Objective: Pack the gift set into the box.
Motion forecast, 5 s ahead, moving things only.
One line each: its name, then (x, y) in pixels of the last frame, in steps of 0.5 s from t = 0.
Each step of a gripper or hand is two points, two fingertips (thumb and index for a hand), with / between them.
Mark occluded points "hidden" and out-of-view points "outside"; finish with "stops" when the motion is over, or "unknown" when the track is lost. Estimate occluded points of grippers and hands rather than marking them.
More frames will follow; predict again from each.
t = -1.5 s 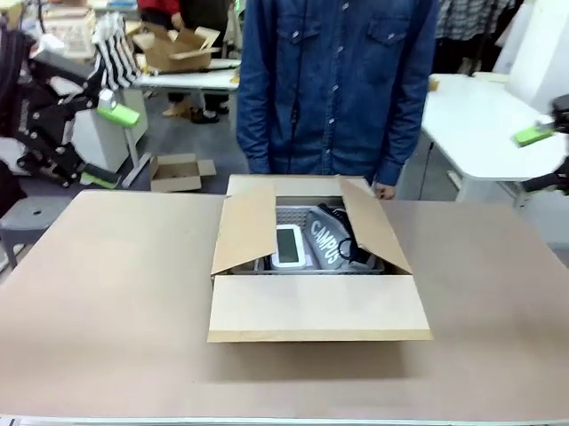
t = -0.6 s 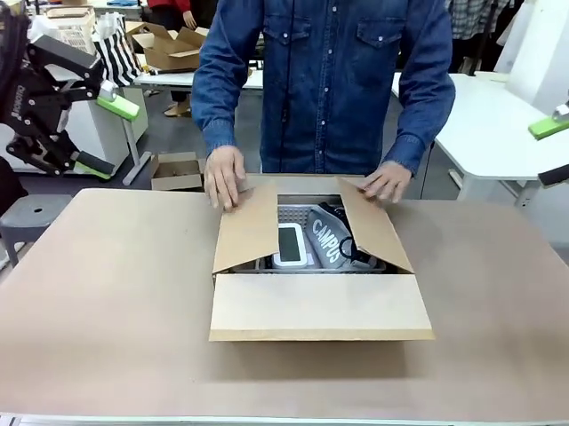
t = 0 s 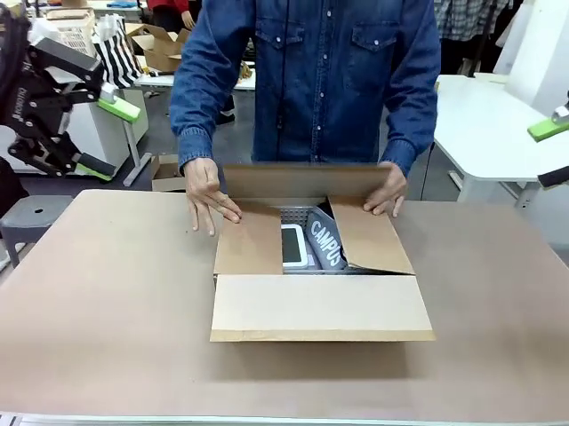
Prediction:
brown cardboard box: (315, 258) (314, 257) (313, 257) (310, 255) (307, 260) stops
hand on the left: (222, 191)/(240, 217) (233, 211)/(240, 238) (244, 232)/(239, 260) (253, 242)/(236, 277) (257, 209)/(220, 222) (270, 196)/(235, 206) (275, 195)/(240, 212) stops
hand on the right: (374, 188)/(365, 209) (350, 191)/(356, 209) (327, 194)/(348, 209) (333, 208)/(357, 210) (340, 232)/(377, 250) (344, 239)/(374, 263) (340, 208)/(363, 224) (341, 200)/(361, 214) stops

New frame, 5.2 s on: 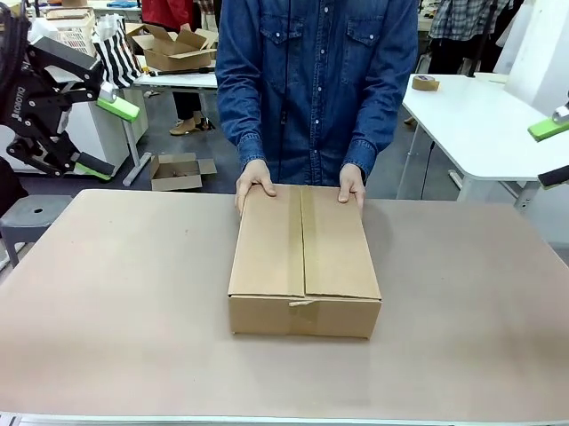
hand on the right: (342, 201)/(362, 214) (342, 201)/(361, 214) (342, 201)/(361, 213) (342, 201)/(362, 213) (343, 201)/(362, 214) (342, 201)/(362, 214) (342, 201)/(360, 213) (344, 201)/(363, 211) (344, 201)/(363, 211) (351, 191)/(365, 200) (360, 179)/(368, 186)
robot's left gripper: (135, 117)/(112, 169) (192, 116)/(171, 147) (238, 159)/(220, 166) (275, 195)/(269, 176) (262, 227)/(260, 199) (256, 237)/(255, 207) (258, 246)/(257, 216) (260, 250)/(260, 219) stops
robot's right gripper: (543, 182)/(533, 134) (448, 155)/(432, 136) (370, 164)/(357, 165) (346, 155)/(335, 167) (314, 214)/(308, 232) (319, 221)/(318, 242) (336, 234)/(341, 259) (334, 235)/(336, 259) (332, 231)/(334, 255) stops

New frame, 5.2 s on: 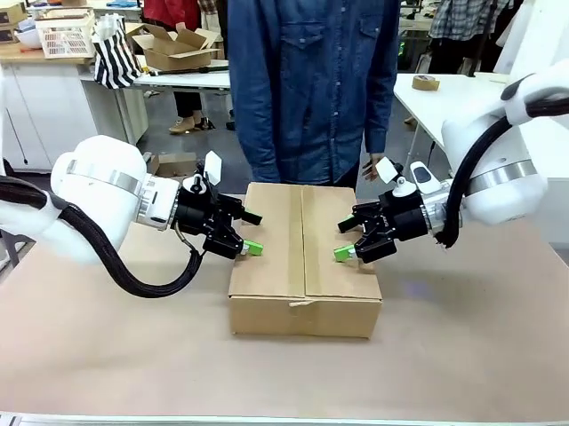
roll of brown packing tape: (425, 83) (425, 83) (431, 86) (402, 95) (346, 110) (329, 120) (316, 126) (311, 150) (309, 154) stops
hand on the left: outside (317, 190)/(310, 203) (385, 128)/(381, 139) (396, 88)/(396, 90) (340, 80)/(344, 73) (312, 65)/(313, 68) (309, 170)/(302, 186) (313, 294)/(302, 306) (321, 309)/(305, 325) (332, 301)/(309, 325) (342, 293)/(313, 324)
hand on the right: (364, 174)/(369, 180) (426, 84)/(434, 82) (435, 78)/(438, 85) (409, 78)/(409, 92) (354, 84)/(356, 102) (335, 90)/(339, 112) (316, 111)/(326, 129) (308, 145)/(321, 159) (306, 151)/(319, 164) (305, 148)/(317, 162) (303, 145)/(315, 159)

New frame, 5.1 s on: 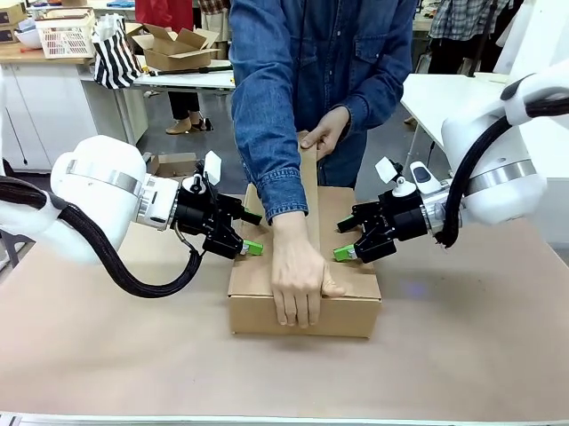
roll of brown packing tape: (306, 152) (304, 164) (306, 174) (317, 176) (344, 169) (353, 193) (351, 198) hidden (365, 193) (365, 198) hidden
hand on the left: (344, 291)/(314, 324) (335, 244)/(314, 285) (323, 180)/(313, 217) (318, 160)/(312, 186) (324, 180)/(315, 195) (294, 185)/(288, 200) outside outside outside outside outside
hand on the right: (303, 145)/(315, 159) (303, 162)/(313, 171) (308, 173)/(316, 182) (314, 174)/(325, 184) (343, 168)/(352, 177) (350, 187)/(360, 193) (342, 190)/(354, 197) (346, 194)/(357, 200) (365, 187)/(376, 193) (363, 194)/(374, 198) (363, 197)/(373, 202)
robot's left gripper: (261, 250)/(260, 220) (261, 251)/(260, 220) (261, 251)/(260, 220) (261, 251)/(261, 220) (261, 251)/(261, 220) (261, 251)/(261, 220) (261, 251)/(261, 220) (261, 251)/(261, 220) (261, 251)/(261, 220) (262, 250)/(261, 220) (258, 188)/(261, 183)
robot's right gripper: (332, 231)/(334, 255) (332, 231)/(334, 255) (332, 232)/(334, 255) (332, 232)/(334, 255) (332, 232)/(334, 255) (332, 232)/(334, 255) (332, 232)/(334, 255) (332, 232)/(334, 255) (332, 232)/(334, 255) (332, 231)/(334, 254) (385, 230)/(392, 222)

